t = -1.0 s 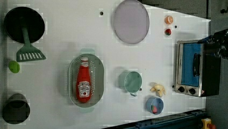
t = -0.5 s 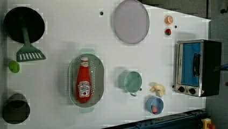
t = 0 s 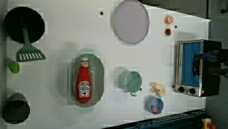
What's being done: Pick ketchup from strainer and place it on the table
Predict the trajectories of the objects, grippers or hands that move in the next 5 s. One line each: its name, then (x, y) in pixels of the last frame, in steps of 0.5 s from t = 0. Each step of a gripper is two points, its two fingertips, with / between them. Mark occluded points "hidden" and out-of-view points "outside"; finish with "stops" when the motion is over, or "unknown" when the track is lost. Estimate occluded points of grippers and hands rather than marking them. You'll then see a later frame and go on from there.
red ketchup bottle: (84, 81) (84, 81) (84, 81) (84, 81) (84, 81) (84, 81) (82, 80) (92, 81) (106, 79) (128, 68) (161, 44)
black robot gripper: (196, 57)/(213, 60) (141, 78)/(159, 79) (105, 89)/(123, 89) (84, 97)/(101, 96) (79, 95)/(94, 94) (78, 89)/(92, 89) (76, 88)/(88, 88) (85, 89)/(98, 89) (98, 89)/(111, 90) (120, 75)/(133, 76) (153, 49)/(166, 52)

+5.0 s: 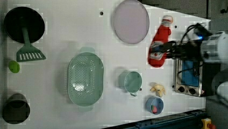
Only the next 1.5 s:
red ketchup bottle: (160, 43) (183, 44) (174, 59) (160, 61)
black robot gripper: (151, 50)/(164, 52) (176, 48)/(188, 52) (168, 61)/(178, 65) (154, 64)/(165, 68)

